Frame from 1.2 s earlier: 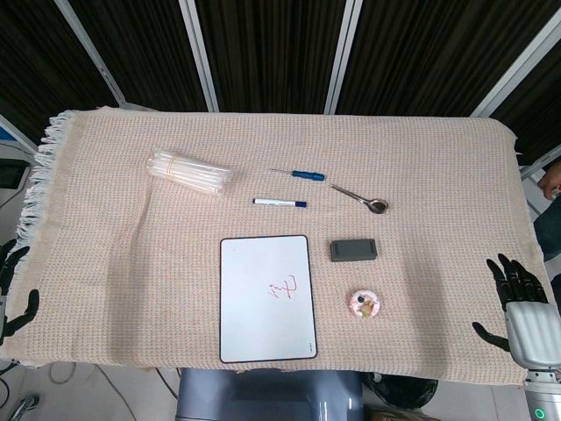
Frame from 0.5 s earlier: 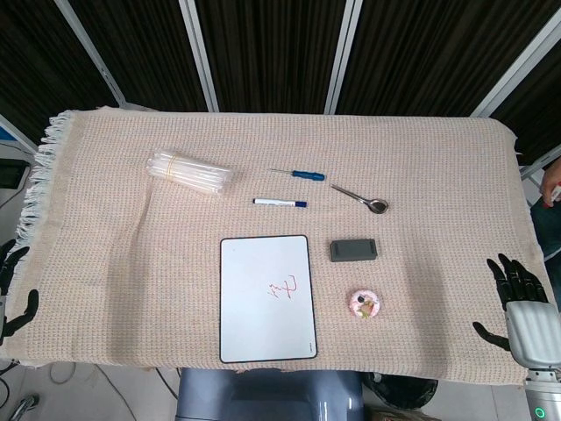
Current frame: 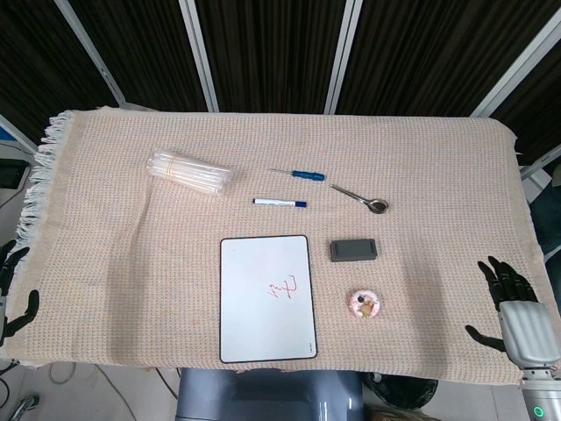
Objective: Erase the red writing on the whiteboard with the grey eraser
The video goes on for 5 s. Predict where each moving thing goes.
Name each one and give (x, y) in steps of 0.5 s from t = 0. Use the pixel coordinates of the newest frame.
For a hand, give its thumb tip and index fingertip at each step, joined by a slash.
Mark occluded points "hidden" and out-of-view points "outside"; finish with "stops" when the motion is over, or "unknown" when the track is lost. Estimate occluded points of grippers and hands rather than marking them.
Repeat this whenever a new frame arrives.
grey eraser: (353, 250) (353, 250) (353, 250) (353, 250) (353, 250) (353, 251) (350, 251) (334, 253) (305, 261) (290, 266) (284, 280)
right robot hand: (467, 327)/(479, 262) (436, 304)/(431, 240) (402, 283)/(392, 227) (373, 270)/(361, 225) (355, 266)/(346, 232) (350, 264)/(342, 238) (346, 263)/(339, 239) (331, 264)/(323, 241) (302, 273)/(293, 249) (288, 278)/(278, 255) (282, 292)/(271, 269)

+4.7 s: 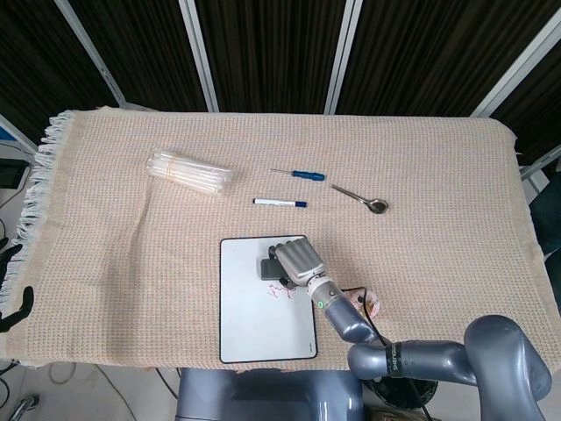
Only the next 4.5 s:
grey eraser: (284, 268) (285, 290) (286, 303) (297, 279) (321, 258) (354, 256) (367, 263) stops
right robot hand: (281, 281)/(272, 257) (283, 303)/(271, 280) (285, 316)/(271, 292) (294, 291)/(284, 267) (317, 269)/(309, 245) (351, 268)/(343, 243) (365, 282)/(346, 233) (377, 270)/(357, 209) (439, 296)/(438, 231) (476, 311)/(486, 244)

